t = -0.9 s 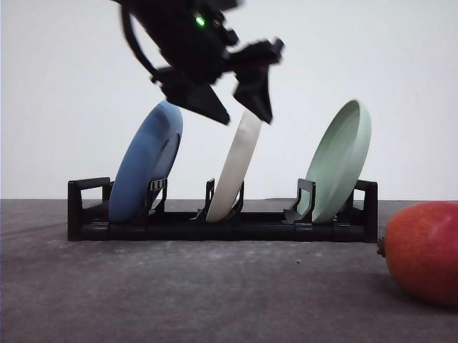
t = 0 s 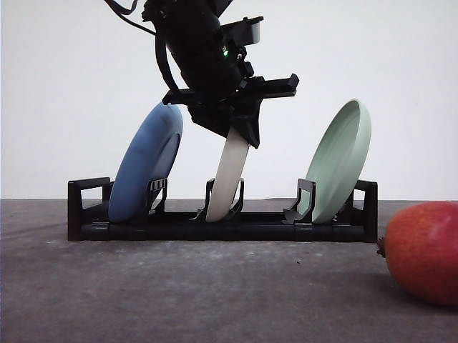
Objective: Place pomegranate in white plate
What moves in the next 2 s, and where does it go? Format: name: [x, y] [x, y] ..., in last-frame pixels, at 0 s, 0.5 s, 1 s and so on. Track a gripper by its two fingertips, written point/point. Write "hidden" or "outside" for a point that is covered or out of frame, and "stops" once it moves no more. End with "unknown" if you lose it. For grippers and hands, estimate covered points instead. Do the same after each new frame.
white plate: [230, 161] [234, 131] [229, 71] [189, 89] [144, 120]
black gripper: [229, 138]/[256, 147] [228, 102]/[258, 111] [216, 24]/[252, 33] [177, 58]/[208, 77] [135, 109]/[159, 141]

